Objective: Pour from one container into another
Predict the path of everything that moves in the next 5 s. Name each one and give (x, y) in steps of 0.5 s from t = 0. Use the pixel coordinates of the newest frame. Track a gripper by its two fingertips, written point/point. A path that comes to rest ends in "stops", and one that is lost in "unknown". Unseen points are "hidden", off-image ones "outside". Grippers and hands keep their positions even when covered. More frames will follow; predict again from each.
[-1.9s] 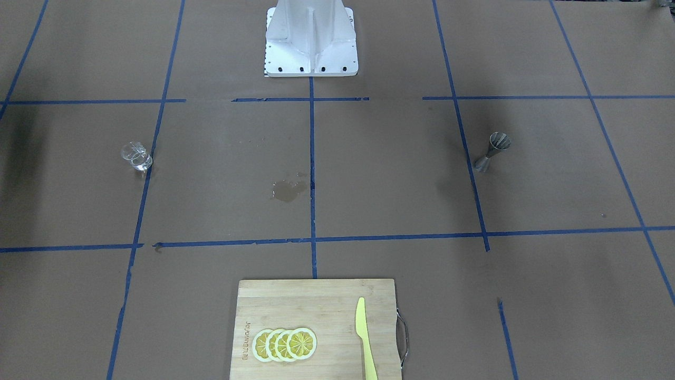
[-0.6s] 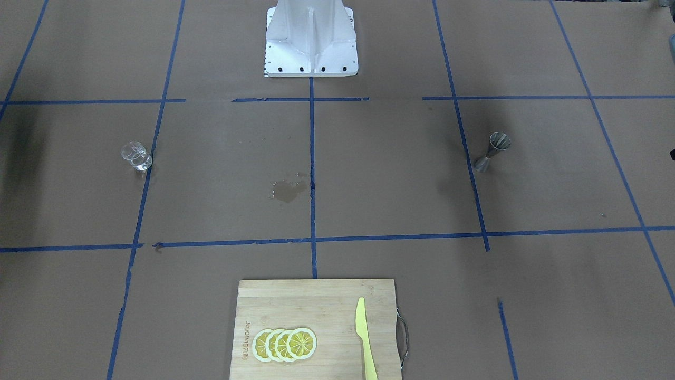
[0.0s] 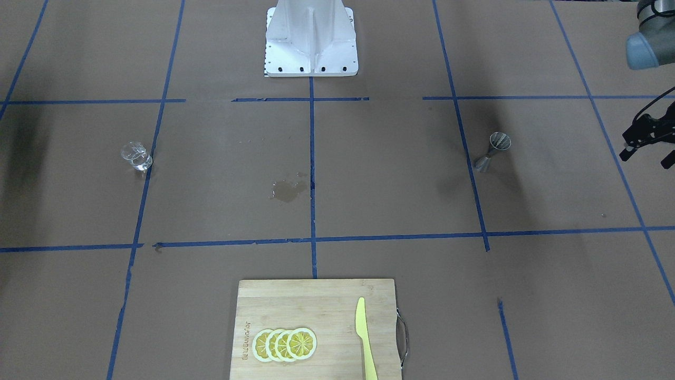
robot's left gripper: (662, 167)/(623, 160) (605, 156)/(573, 150) (580, 146)/(549, 140) (565, 142)/(533, 137) (539, 132)/(507, 126) (521, 130)/(487, 124) (512, 131)/(477, 127) (498, 137)/(463, 134) (496, 140)/(462, 137) (506, 146)/(470, 145) (508, 153)/(472, 152)

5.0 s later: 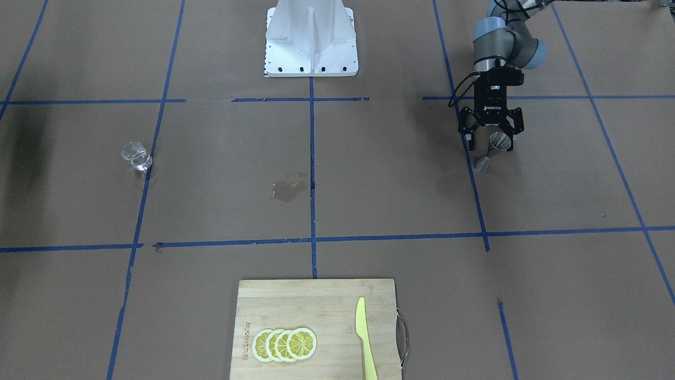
steel jigger: (493, 151) (493, 151) (493, 151) (492, 150) (490, 149) (484, 147) (459, 143) (431, 140) (413, 138) (405, 136) (405, 136)
robot's left gripper: (508, 152)/(473, 152) (504, 157)/(469, 157) (507, 161)/(474, 161) (502, 164)/(477, 164) (492, 166)/(483, 166) (488, 162)/(479, 162) (459, 160)/(450, 160) (428, 158)/(419, 157) (414, 156)/(405, 155) (407, 155)/(398, 154) (407, 155)/(398, 154)
robot's right gripper: outside outside outside outside outside outside outside outside (47, 205)/(5, 216) (113, 171)/(75, 179) (145, 145)/(108, 147)

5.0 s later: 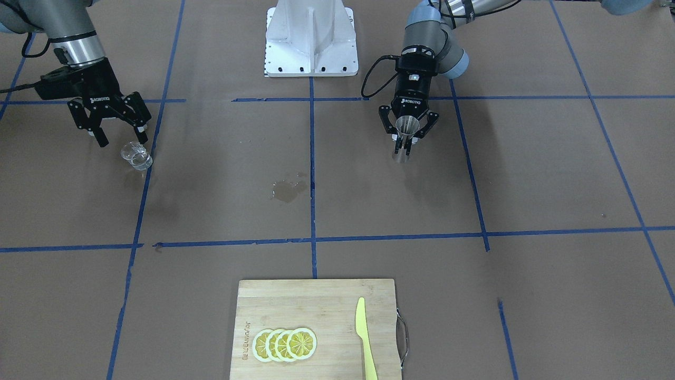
robot's right gripper: (143, 146)/(106, 149) (156, 130)/(120, 131) (151, 134)/(115, 136) (151, 141)/(115, 142) (154, 146)/(117, 147) (156, 148)/(120, 148) (162, 152)/(126, 153) (163, 157)/(127, 157) (156, 162)/(122, 162) (147, 167)/(125, 167) (152, 168)/(132, 169)

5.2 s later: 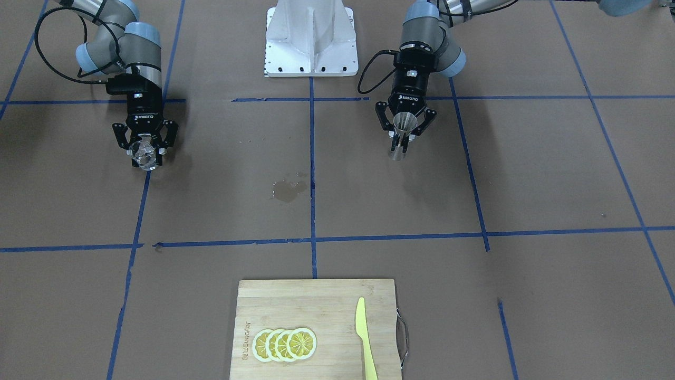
steel jigger: (401, 134) (398, 134) (386, 137) (367, 142) (349, 145) (336, 142) (323, 139) (313, 137) (308, 137) (305, 137) (302, 137)
small clear glass cup: (145, 156) (163, 156) (185, 145) (209, 124) (231, 107) (244, 105) (257, 102) (268, 100) stops
robot's left gripper: (403, 153)/(394, 151) (402, 152)/(393, 151) (392, 154)/(383, 152) (371, 163)/(363, 160) (347, 165)/(339, 161) (326, 160)/(319, 156) (319, 157)/(312, 152) (312, 156)/(305, 152) (308, 156)/(301, 151) (302, 156)/(295, 151) (300, 156)/(293, 151)
robot's right gripper: (157, 167)/(137, 168) (174, 169)/(153, 170) (194, 164)/(172, 166) (224, 143)/(201, 146) (247, 123)/(223, 125) (274, 114)/(250, 116) (280, 116)/(256, 117) (281, 122)/(257, 122) stops

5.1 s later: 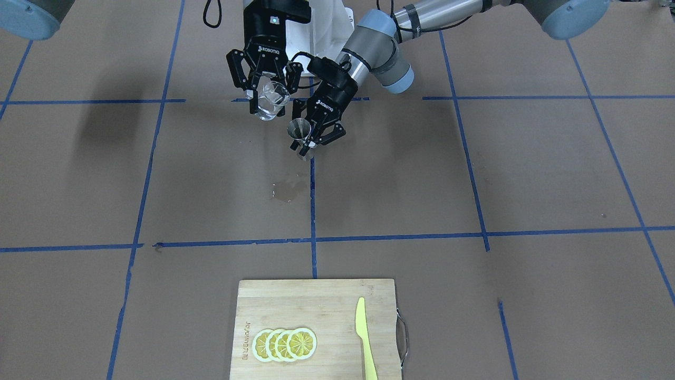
steel jigger: (302, 137) (302, 137) (300, 137) (297, 136) (293, 137) (291, 136) stops
robot's left gripper: (300, 156)/(293, 151) (300, 156)/(293, 151) (299, 155)/(292, 150) (295, 155)/(288, 150) (292, 156)/(285, 151) (290, 155)/(283, 150) stops
robot's right gripper: (279, 123)/(257, 121) (274, 126)/(252, 123) (272, 126)/(251, 123) (271, 127)/(250, 123) (270, 127)/(250, 123) (268, 127)/(249, 122) (264, 127)/(245, 122) (261, 126)/(244, 121) stops

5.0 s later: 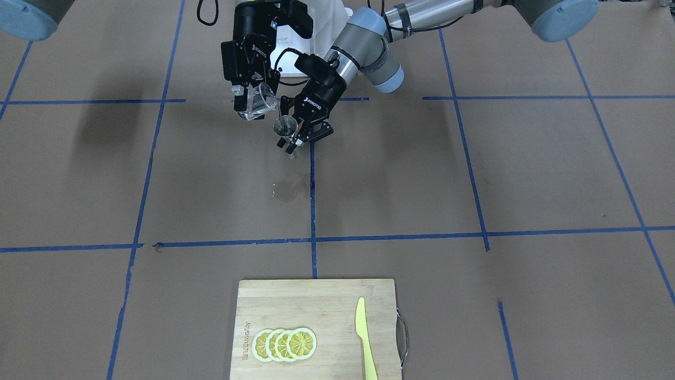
steel jigger: (288, 134) (288, 134) (287, 133) (289, 133) (294, 132) (309, 134) (344, 141) (395, 148) (484, 154) (534, 156) (573, 156)
small clear glass cup: (259, 102) (259, 101) (259, 99) (257, 97) (252, 94) (240, 94) (214, 99) (191, 106) (173, 113) (169, 115) (168, 116)
robot's left gripper: (287, 153)/(280, 149) (286, 153)/(279, 148) (286, 152)/(279, 148) (285, 152)/(278, 147) (286, 151)/(279, 146) (299, 149)/(292, 144) (328, 154)/(320, 149) (389, 169)/(380, 166) (481, 172)/(472, 170) (546, 172)/(537, 171) (574, 171)/(566, 172)
robot's right gripper: (258, 126)/(243, 120) (257, 126)/(242, 120) (258, 124)/(242, 117) (261, 122)/(242, 116) (265, 116)/(244, 112) (254, 116)/(230, 114) (233, 119)/(207, 118) (205, 128)/(178, 129) (189, 135)/(162, 137) stops

